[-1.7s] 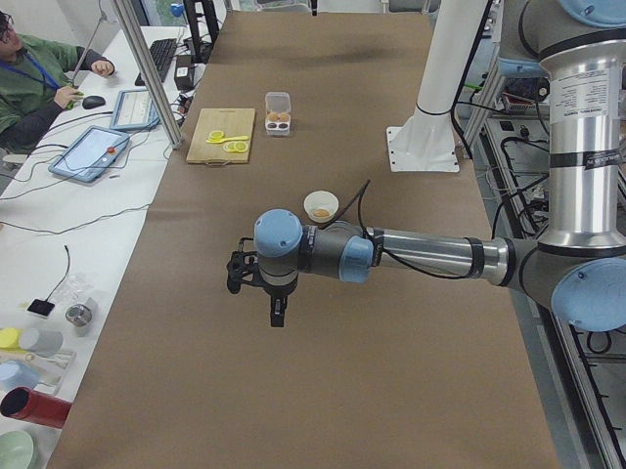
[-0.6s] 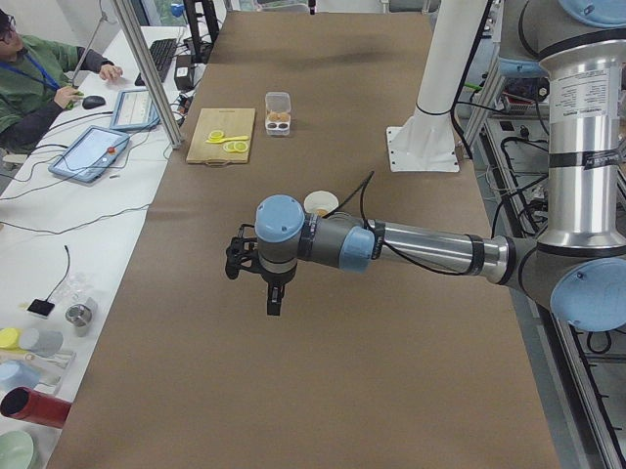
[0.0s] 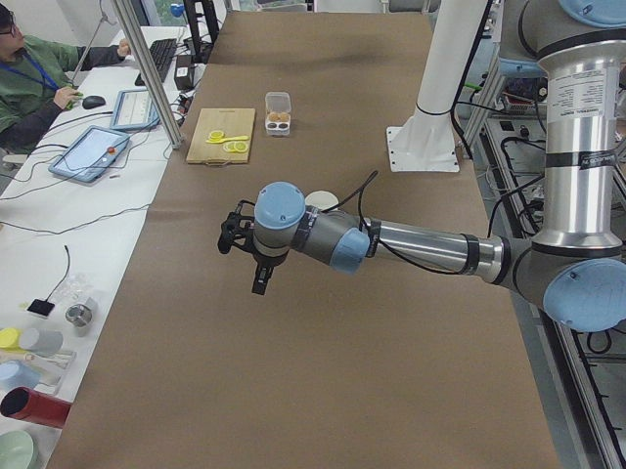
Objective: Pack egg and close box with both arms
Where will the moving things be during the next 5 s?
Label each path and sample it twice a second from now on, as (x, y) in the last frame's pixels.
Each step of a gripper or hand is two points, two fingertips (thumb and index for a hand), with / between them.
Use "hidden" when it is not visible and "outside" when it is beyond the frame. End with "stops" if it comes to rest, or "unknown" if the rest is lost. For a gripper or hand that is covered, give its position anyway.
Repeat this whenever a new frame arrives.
hand on the right: (125, 54)/(129, 50) (134, 50)/(141, 46) (143, 47)/(152, 42) (151, 44)/(161, 40) (151, 45)/(160, 43) (152, 46)/(161, 45) (153, 48)/(162, 46) (154, 49)/(162, 48) (146, 52)/(153, 51) (138, 56)/(144, 55) (130, 59)/(135, 58)
robot's left gripper: (260, 283)/(270, 250) (253, 274)/(265, 242) (254, 260)/(265, 230) (272, 227)/(279, 199) (291, 209)/(296, 185) (305, 206)/(308, 186) (311, 209)/(314, 191) (316, 214)/(319, 196) (319, 216)/(322, 199) (321, 216)/(323, 202) (319, 205)/(321, 195)
robot's right gripper: (310, 12)/(308, 4) (308, 13)/(305, 6) (306, 25)/(303, 18) (300, 44)/(299, 36) (300, 58)/(300, 49) (300, 63)/(300, 54) (302, 69)/(301, 59) (303, 75)/(303, 65) stops

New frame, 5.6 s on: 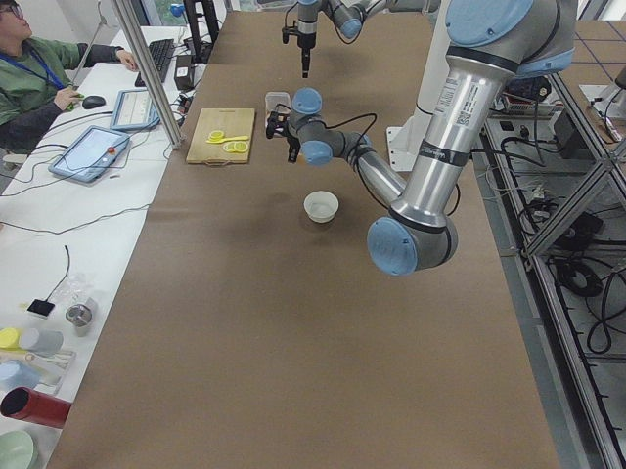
robot's left gripper: (293, 164)/(295, 154) (271, 137)/(275, 127) (264, 121)/(269, 112) (272, 121)/(277, 112) (278, 122)/(283, 113) (278, 120)/(282, 112) (276, 121)/(280, 112) (277, 121)/(281, 112) (275, 122)/(284, 104) (267, 121)/(273, 110) (249, 138)/(249, 138)
robot's right gripper: (305, 79)/(305, 69) (300, 78)/(300, 68) (296, 75)/(295, 65) (293, 72)/(293, 62) (293, 72)/(292, 62) (293, 72)/(292, 62) (293, 72)/(292, 62) (293, 72)/(292, 62) (293, 72)/(292, 62) (289, 76)/(289, 69) (287, 82)/(287, 82)

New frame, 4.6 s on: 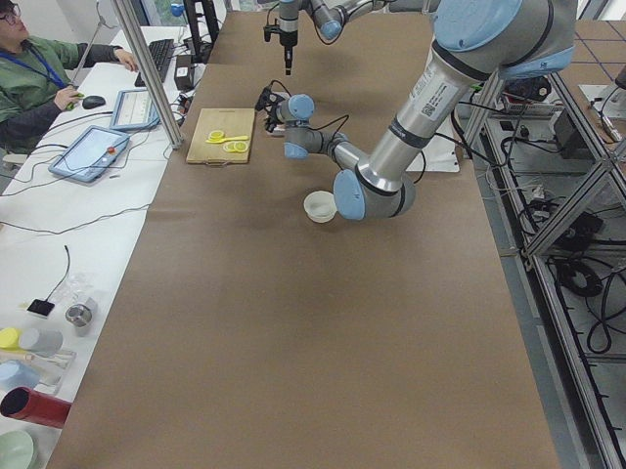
robot's left gripper: (265, 122)/(269, 115) (242, 143)/(242, 143) (231, 152)/(231, 152) (232, 157)/(232, 157) (233, 159)/(233, 159) (220, 176)/(221, 175) (208, 242)/(214, 219) (213, 294)/(224, 261) (262, 326)/(269, 293) (268, 315)/(274, 281) (264, 323)/(271, 289)
robot's right gripper: (288, 77)/(288, 72) (288, 86)/(288, 86) (291, 104)/(291, 104) (281, 104)/(281, 104) (274, 86)/(274, 86) (270, 61)/(270, 61) (271, 40)/(272, 34) (282, 20)/(281, 10) (309, 12)/(308, 3) (322, 10)/(322, 1) (321, 9)/outside

